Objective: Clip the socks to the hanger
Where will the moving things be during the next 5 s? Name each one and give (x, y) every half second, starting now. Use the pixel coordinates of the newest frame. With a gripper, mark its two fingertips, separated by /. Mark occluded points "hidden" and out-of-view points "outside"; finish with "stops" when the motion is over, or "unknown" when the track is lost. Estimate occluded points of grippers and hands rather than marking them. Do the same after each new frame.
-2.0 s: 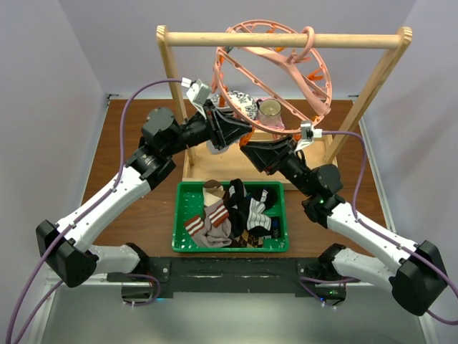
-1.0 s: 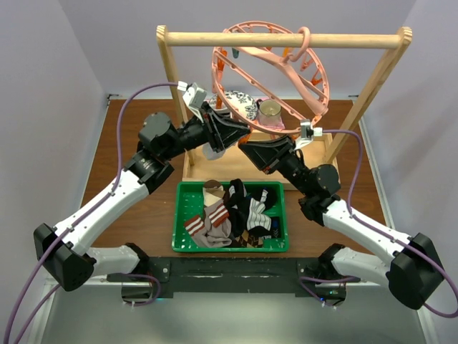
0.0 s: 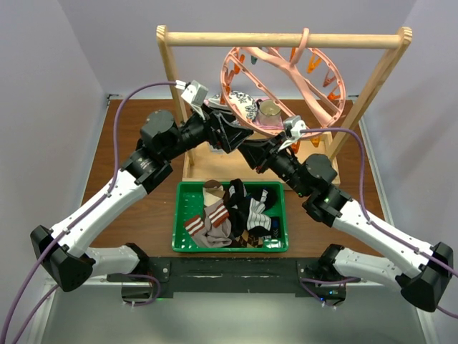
pink round clip hanger: (283, 85) (288, 87) (289, 88) (287, 88) (285, 88) (289, 89) (300, 91) (306, 92) (303, 91) stops
light grey sock with black cuff stripes: (222, 129) (226, 128) (226, 127) (226, 129) (226, 134) (229, 147) (234, 146) stops
robot's left gripper: (235, 118)/(252, 130) (226, 121)/(245, 131) (225, 123)/(240, 131) (233, 125)/(245, 133) (243, 125)/(252, 135) (247, 130)/(249, 133) (249, 130)/(251, 133) (254, 130)/(257, 133) (256, 132)/(259, 135) stops
robot's right gripper: (238, 143)/(241, 141) (240, 140)/(243, 138) (241, 139)/(245, 137) (240, 140)/(244, 138) (241, 144)/(245, 142) (240, 145)/(243, 143) (249, 146)/(263, 140) (236, 162)/(252, 155) (237, 156)/(252, 153) (248, 147)/(254, 147) (266, 138)/(266, 138)

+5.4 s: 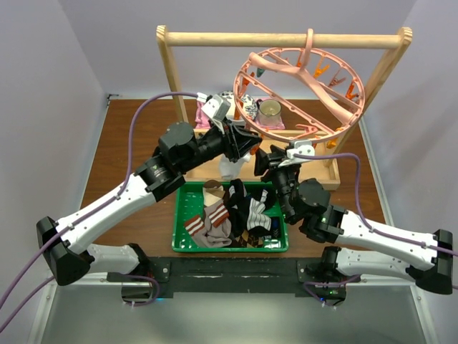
light grey sock with black cuff stripes: (235, 147) (234, 145) (234, 144) (240, 146) (241, 145) (246, 151) (247, 152) (246, 150) (244, 146) (247, 153) (249, 154)
robot's left gripper: (258, 135)/(261, 138) (260, 136)/(263, 139) (260, 136)/(264, 139) (253, 132)/(270, 145) (254, 134)/(267, 147) (255, 139)/(266, 150) (255, 140)/(266, 150) (254, 138)/(264, 148) (246, 128)/(260, 139) (244, 139)/(254, 151) (268, 161)/(273, 173)
robot's right gripper: (256, 147)/(270, 145) (244, 161)/(259, 157) (247, 153)/(258, 152) (268, 152)/(268, 152) (270, 154)/(270, 154) (265, 152)/(275, 152) (273, 149)/(274, 149) (259, 153)/(259, 153) (236, 155)/(257, 148) (283, 169)/(302, 163) (309, 168)/(330, 166)

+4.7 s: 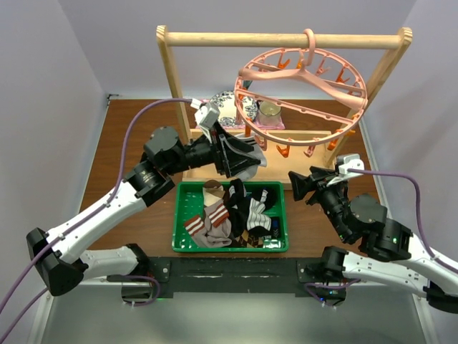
light grey sock with black cuff stripes: (248, 155) (249, 154) (246, 154) (246, 150) (244, 150) (242, 151) (243, 149) (243, 152) (243, 150) (241, 151) (238, 145)
robot's left gripper: (254, 149)/(260, 160) (271, 160)/(277, 172) (279, 144)/(286, 154) (277, 141)/(288, 151) (273, 141)/(285, 152) (272, 140)/(285, 150) (276, 142)/(281, 146) (277, 142)/(279, 144) (274, 140)/(276, 142) (272, 139)/(273, 141) (268, 140)/(270, 141)
robot's right gripper: (290, 171)/(310, 166) (310, 166)/(332, 164) (305, 161)/(326, 158) (298, 162)/(319, 158) (295, 162)/(315, 158) (292, 163)/(312, 158) (291, 164)/(310, 159) (275, 169)/(293, 163) (268, 159)/(291, 151) (266, 151)/(287, 143) (269, 144)/(278, 140)

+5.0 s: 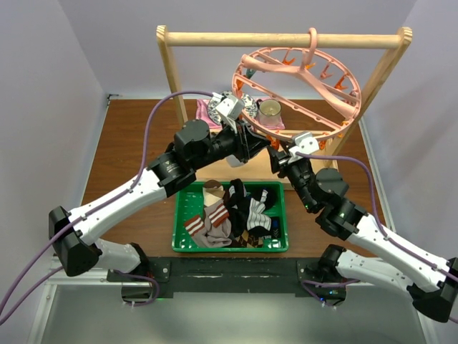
light grey sock with black cuff stripes: (238, 144) (236, 149) (236, 146) (241, 149) (237, 145) (237, 141) (237, 138) stops
robot's left gripper: (268, 140)/(270, 141) (265, 138)/(272, 143) (262, 136)/(276, 148) (267, 134)/(279, 144) (268, 135)/(277, 141) (267, 134)/(273, 138) (264, 136)/(269, 140) (262, 134)/(267, 138) (257, 132)/(272, 141) (257, 131)/(265, 135) (259, 129)/(266, 132)
robot's right gripper: (268, 144)/(279, 139) (269, 143)/(273, 141) (265, 145)/(269, 143) (261, 147)/(265, 145) (261, 147)/(265, 145) (259, 147)/(264, 144) (256, 148)/(268, 142) (257, 145)/(261, 143) (257, 146)/(262, 143) (256, 143)/(261, 141) (256, 141)/(260, 138)

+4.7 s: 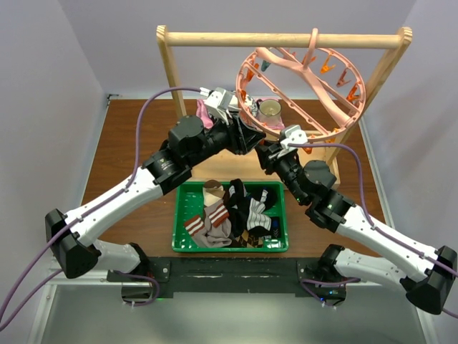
pink round clip hanger: (301, 91) (303, 90) (303, 89) (302, 87) (299, 84) (303, 84) (303, 82) (303, 77) (303, 78) (303, 82) (303, 84)
light grey sock with black cuff stripes: (238, 133) (238, 140) (240, 138) (239, 136) (242, 132) (249, 138) (245, 130) (244, 128) (241, 126) (242, 134) (243, 136)
robot's left gripper: (256, 130)/(265, 134) (260, 128)/(266, 130) (260, 129)/(266, 131) (260, 129)/(265, 131) (259, 128)/(264, 130) (260, 130)/(260, 130) (260, 130)/(260, 130) (260, 130)/(260, 130) (259, 130)/(259, 130) (258, 134)/(267, 141) (259, 144)/(271, 154)
robot's right gripper: (255, 142)/(260, 139) (256, 140)/(261, 138) (255, 141)/(266, 135) (256, 139)/(268, 134) (259, 143)/(279, 134) (269, 141)/(286, 133) (265, 140)/(275, 135) (263, 136)/(277, 130) (269, 132)/(272, 131) (271, 135)/(273, 135) (276, 133)/(276, 133)

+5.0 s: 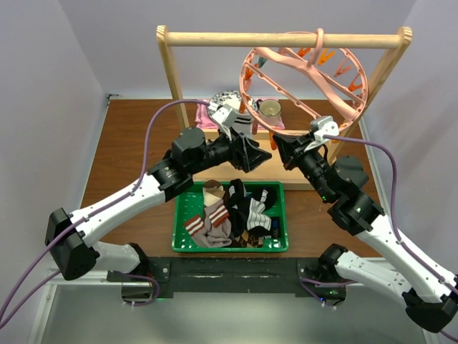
pink round clip hanger: (303, 84) (304, 85) (304, 86) (304, 86) (303, 85) (303, 84) (303, 83) (303, 87) (302, 92) (304, 94) (305, 96)
light grey sock with black cuff stripes: (243, 136) (244, 144) (241, 146) (245, 146) (243, 144) (245, 145) (244, 143) (244, 141) (242, 142) (242, 144) (240, 145)
robot's left gripper: (259, 145)/(271, 155) (263, 139)/(279, 154) (271, 129)/(288, 145) (274, 131)/(289, 146) (278, 135)/(285, 141) (279, 136)/(283, 139) (275, 134)/(279, 137) (266, 131)/(271, 135) (263, 132)/(268, 136) (264, 136)/(269, 141) (263, 137)/(267, 142)
robot's right gripper: (275, 134)/(276, 133) (280, 131)/(281, 130) (282, 131)/(282, 130) (282, 131)/(282, 130) (282, 131)/(282, 131) (281, 132)/(281, 132) (280, 135)/(286, 132) (275, 160)/(285, 154) (263, 211)/(274, 208) (252, 211)/(263, 211) (255, 214)/(255, 214)

